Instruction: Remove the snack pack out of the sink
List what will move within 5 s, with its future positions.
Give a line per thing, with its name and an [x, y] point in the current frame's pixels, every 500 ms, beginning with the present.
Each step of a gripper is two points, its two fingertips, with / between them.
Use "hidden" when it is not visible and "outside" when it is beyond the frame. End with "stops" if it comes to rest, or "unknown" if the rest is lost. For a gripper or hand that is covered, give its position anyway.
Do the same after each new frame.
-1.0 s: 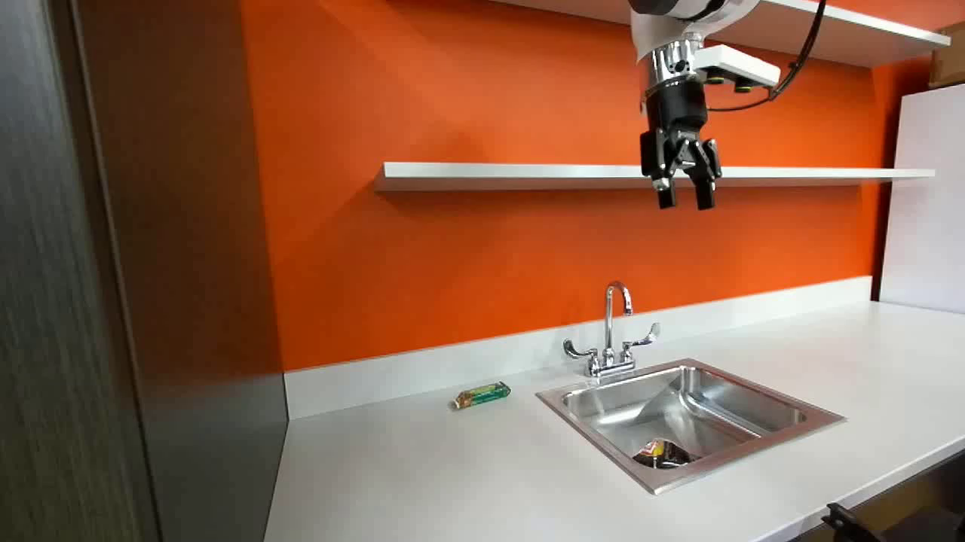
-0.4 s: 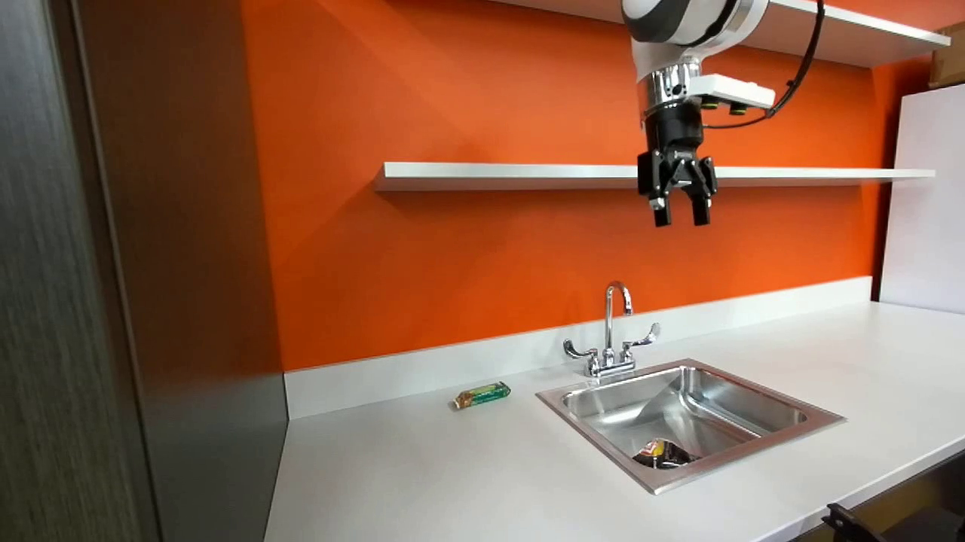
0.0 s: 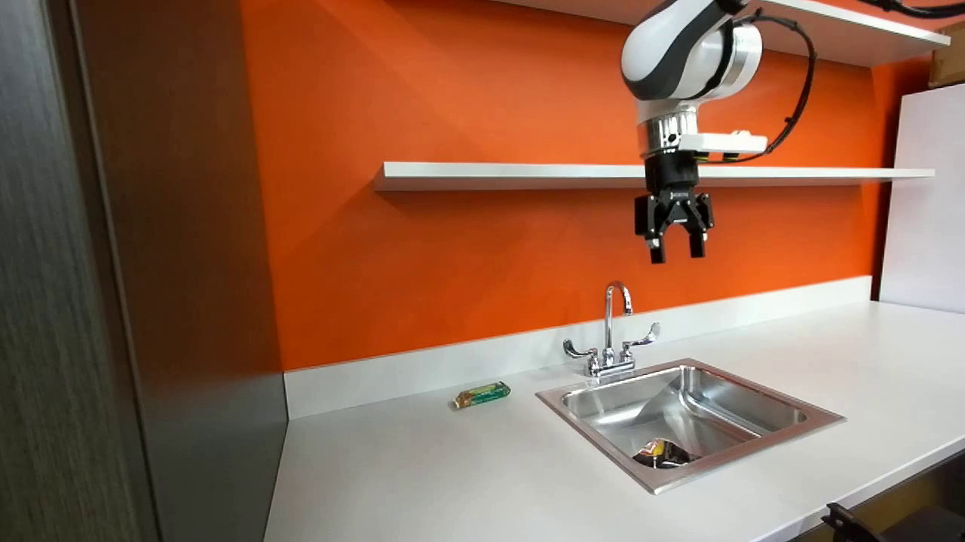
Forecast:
gripper: [696, 258]/[662, 264] [702, 307]/[667, 314] [707, 351]/[672, 360] [704, 383]/[670, 394] [705, 405]/[671, 418] [704, 416]/[671, 430] [693, 424]/[662, 441] [686, 435]/[656, 453] [689, 445]/[658, 463] [689, 452]/[664, 467] [680, 460]/[673, 464]

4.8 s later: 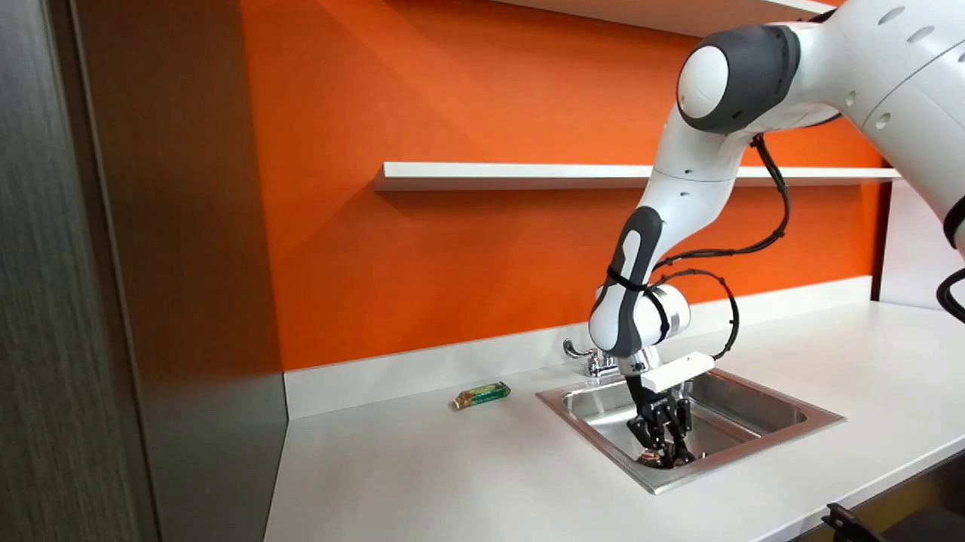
black and orange snack bag: [665, 459] [662, 456] [657, 449] [643, 422] [625, 404] [592, 409] [571, 430] [562, 445] stops
gripper: [684, 458]/[670, 466] [674, 460]/[674, 460] [664, 446]/[663, 447] [651, 414]/[651, 415] [636, 393]/[635, 393] [603, 393]/[603, 394] [575, 416]/[575, 416] [575, 429]/[570, 435] [573, 396]/[556, 418] [574, 363]/[546, 385] [596, 340]/[556, 359]

